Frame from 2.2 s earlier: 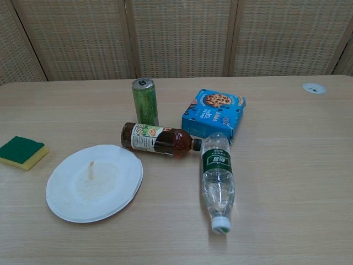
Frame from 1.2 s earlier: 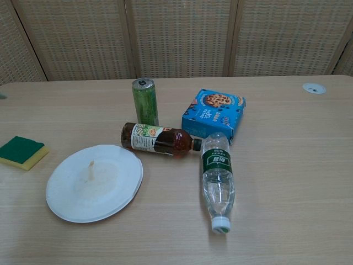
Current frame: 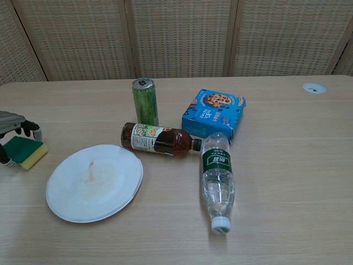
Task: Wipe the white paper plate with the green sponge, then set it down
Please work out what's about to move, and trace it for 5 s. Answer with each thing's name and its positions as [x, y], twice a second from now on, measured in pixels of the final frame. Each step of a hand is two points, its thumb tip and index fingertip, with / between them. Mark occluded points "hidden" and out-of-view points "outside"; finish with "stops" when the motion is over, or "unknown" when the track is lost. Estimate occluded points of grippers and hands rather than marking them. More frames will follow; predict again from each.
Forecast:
green and yellow sponge: [23, 153] [38, 141] [76, 150] [93, 162] [92, 164] [95, 152] [90, 169] [84, 163] [97, 160] [97, 152] [101, 161]
white paper plate: [94, 183] [94, 183] [94, 183] [93, 183] [91, 182] [92, 182] [88, 181] [81, 174] [87, 182] [86, 183] [82, 183]
five-fingered robot hand: [18, 166]/[39, 141] [33, 156]/[54, 130] [70, 166]/[92, 138] [89, 178]/[109, 150] [91, 178]/[108, 150] [95, 166]/[109, 134] [94, 181]/[105, 152] [88, 174]/[98, 146] [99, 173]/[112, 142] [98, 165]/[112, 136] [103, 174]/[116, 145]

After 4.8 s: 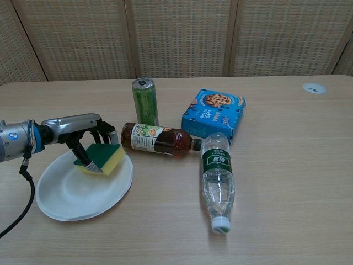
green and yellow sponge: [100, 159] [101, 163] [109, 153] [109, 169] [111, 156] [109, 165] [102, 150] [84, 144] [92, 149] [92, 154] [84, 146]
white paper plate: [84, 183] [79, 182] [81, 181] [74, 176] [80, 179] stops
five-fingered robot hand: [101, 172]/[115, 144] [104, 176]/[117, 148] [111, 167]/[124, 136] [112, 184]/[125, 155] [114, 169]/[125, 138] [114, 177]/[123, 147] [103, 163]/[114, 133] [78, 160]/[99, 138] [83, 164]/[108, 145] [85, 168]/[108, 148] [77, 161]/[100, 141]

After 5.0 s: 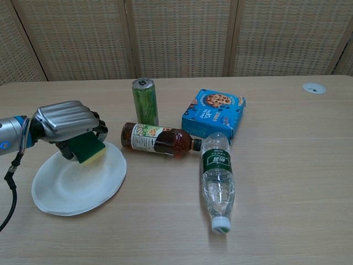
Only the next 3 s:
green and yellow sponge: [84, 146] [84, 154] [68, 147] [73, 140] [45, 126] [47, 132] [51, 136]
white paper plate: [79, 178] [81, 177] [81, 177] [86, 180] stops
five-fingered robot hand: [77, 161]/[100, 141] [77, 168]/[101, 148] [61, 161]/[84, 141] [68, 156]/[89, 134] [48, 141]/[65, 119] [40, 150]/[63, 114] [17, 141]/[39, 89]

